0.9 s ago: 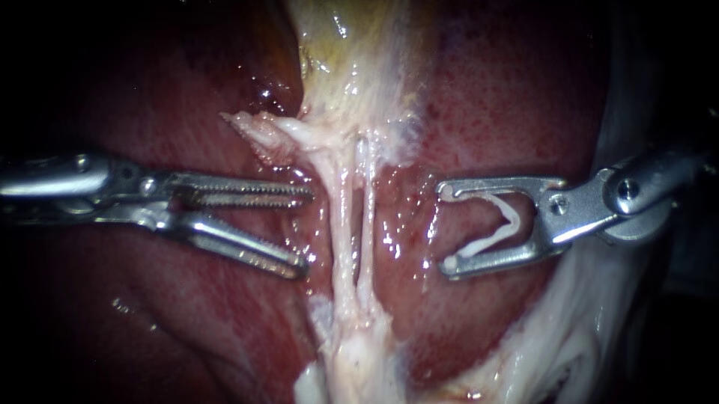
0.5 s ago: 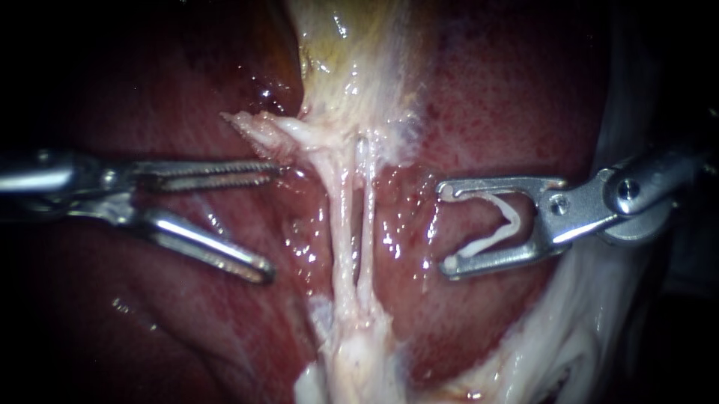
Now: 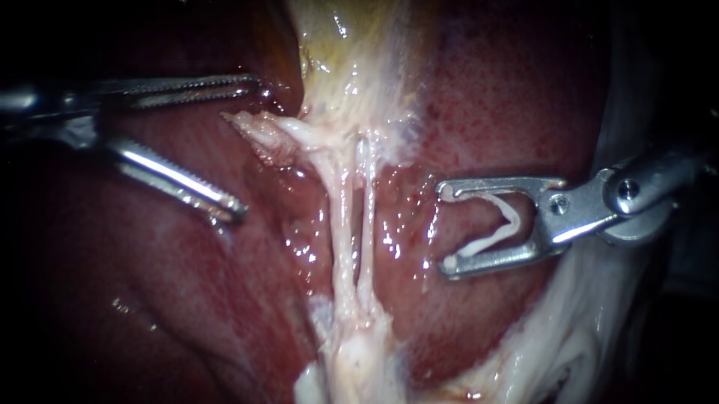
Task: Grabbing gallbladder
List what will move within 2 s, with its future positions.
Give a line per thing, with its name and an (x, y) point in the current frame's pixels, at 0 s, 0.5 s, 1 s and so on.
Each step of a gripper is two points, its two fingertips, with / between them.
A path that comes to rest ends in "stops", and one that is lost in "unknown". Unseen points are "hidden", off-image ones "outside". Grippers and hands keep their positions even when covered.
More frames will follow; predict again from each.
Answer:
yellowish gallbladder: (353, 74) (353, 74) (354, 74) (349, 70) (333, 60)
left gripper: (259, 84)/(244, 215) (297, 105)/(290, 187) (299, 129)/(297, 165) (285, 127)/(285, 136) (246, 87)/(244, 97)

